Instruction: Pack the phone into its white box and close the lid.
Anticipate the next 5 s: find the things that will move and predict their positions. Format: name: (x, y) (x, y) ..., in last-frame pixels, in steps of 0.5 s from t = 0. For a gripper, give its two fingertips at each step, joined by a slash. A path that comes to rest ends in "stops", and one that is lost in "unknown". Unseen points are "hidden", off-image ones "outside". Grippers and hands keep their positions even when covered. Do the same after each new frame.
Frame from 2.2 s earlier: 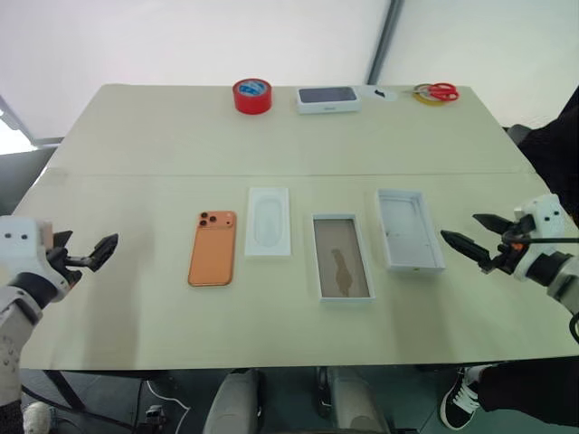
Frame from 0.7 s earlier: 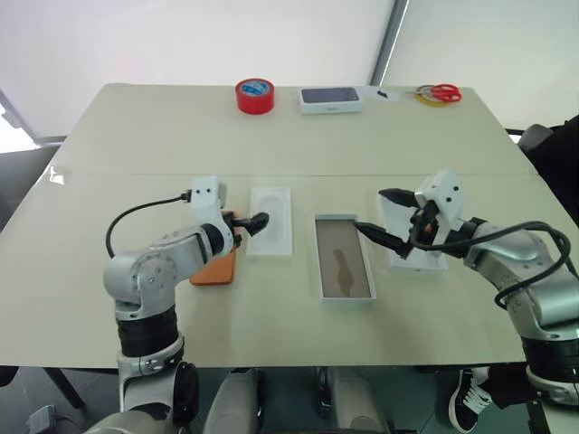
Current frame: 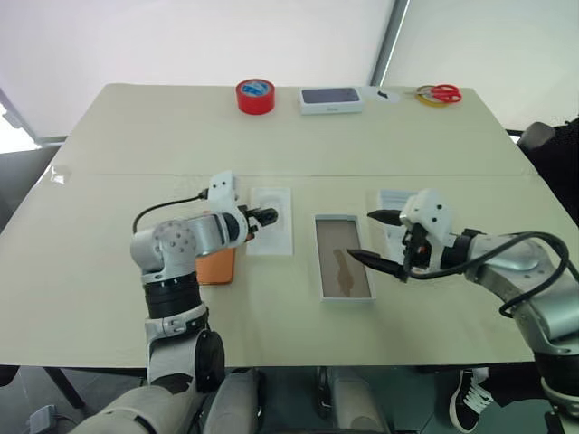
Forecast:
white insert tray: (269, 222) (274, 218) (271, 213) (250, 198) (237, 186) (258, 203) (280, 220) (296, 234) stops
white box base with brown interior: (343, 258) (343, 258) (344, 260) (321, 252) (298, 244) (299, 242) (300, 240) stops
left gripper: (278, 213)/(263, 220) (266, 219)/(262, 222) (261, 215)/(258, 218) (238, 202)/(236, 205) (225, 191)/(223, 194) (248, 204)/(244, 208) (270, 217)/(266, 221) (290, 224)/(282, 231) (250, 218)/(225, 216) (222, 245)/(195, 227) (223, 259)/(198, 243)
right gripper: (347, 250)/(366, 214) (350, 295)/(359, 251) (347, 306)/(349, 290) (321, 297)/(323, 285) (295, 291)/(302, 263) (312, 276)/(321, 248) (330, 261)/(339, 232) (343, 247)/(352, 221) (314, 222)/(315, 211) (289, 215)/(288, 210) (273, 227)/(272, 223)

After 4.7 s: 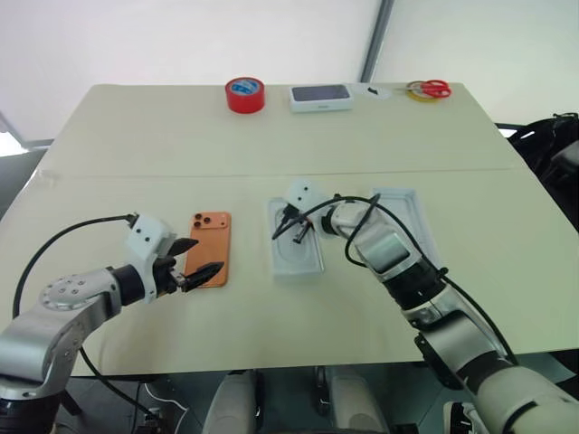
orange phone: (207, 250) (208, 249) (208, 249) (212, 248) (218, 246) (217, 246) (221, 243) (226, 227) (268, 216) (299, 224) (303, 229)
white insert tray: (293, 236) (295, 235) (296, 235) (298, 234) (298, 234) (298, 234) (299, 234) (302, 233) stops
left gripper: (223, 263)/(199, 241) (222, 256)/(197, 245) (221, 248)/(196, 250) (225, 242)/(201, 254) (232, 245)/(214, 253) (231, 237)/(216, 250) (229, 238)/(220, 247) (229, 225)/(224, 231) (269, 214)/(265, 219) (301, 221)/(296, 226) (312, 218)/(295, 229)
right gripper: (284, 220)/(283, 215) (265, 232)/(264, 227) (246, 245)/(246, 240) (231, 255)/(231, 250) (232, 256)/(232, 250) (231, 257)/(231, 251) (247, 247)/(247, 242) (282, 227)/(282, 223) (343, 216)/(343, 213) (372, 218)/(373, 215) (370, 221)/(371, 218)

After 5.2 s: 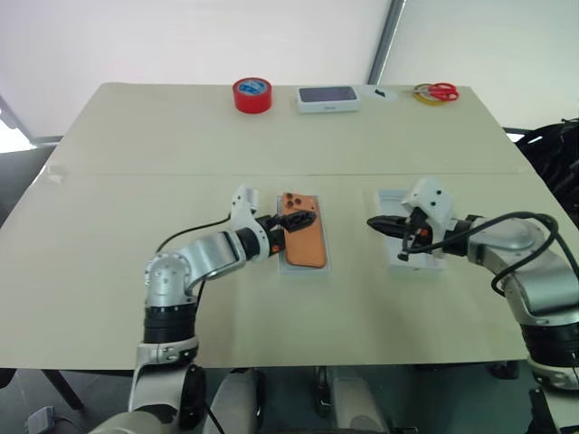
orange phone: (303, 230) (302, 232) (308, 233) (343, 242) (381, 257) stops
white box base with brown interior: (303, 236) (303, 236) (309, 237) (344, 244) (382, 260) stops
white box lid with phone picture: (410, 231) (410, 231) (411, 231) (418, 232) (427, 229) (427, 229) (429, 229) (434, 230) (433, 229) (432, 227) (420, 212)
left gripper: (317, 214)/(292, 228) (290, 227)/(277, 234) (280, 236)/(277, 239) (318, 244)/(315, 247) (355, 261)/(352, 264) (343, 248)/(341, 251) (315, 247)/(313, 249) (311, 266)/(310, 269) (313, 266)/(312, 269) (318, 266)/(317, 269) (310, 260)/(309, 262)
right gripper: (366, 222)/(367, 220) (344, 229)/(344, 226) (331, 236)/(331, 231) (361, 245)/(361, 240) (399, 255)/(399, 251) (403, 259)/(407, 253) (406, 253)/(426, 237) (401, 239)/(428, 221) (408, 238)/(431, 224) (404, 236)/(410, 232) (397, 215)/(402, 211)

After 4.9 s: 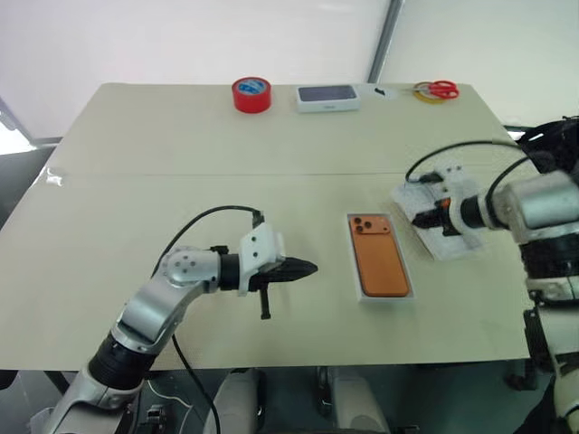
white box lid with phone picture: (438, 218) (351, 190) (327, 234) (350, 232) (359, 245) (366, 248) (375, 251) (384, 254) stops
left gripper: (318, 267)/(317, 269) (280, 231)/(278, 234) (299, 231)/(298, 234) (343, 231)/(341, 233) (354, 233)/(352, 236) (345, 229)/(343, 232) (351, 240)/(349, 243) (357, 251)/(356, 254) (353, 250)/(351, 252) (353, 240)/(351, 242) (364, 225)/(362, 228)
right gripper: (412, 222)/(416, 218) (339, 187)/(345, 184) (314, 226)/(319, 224) (372, 212)/(380, 207) (403, 212)/(411, 221) (407, 224)/(412, 233) (408, 237)/(412, 239) (410, 250)/(413, 246) (407, 250)/(410, 246) (404, 249)/(407, 245) (407, 259)/(410, 257)

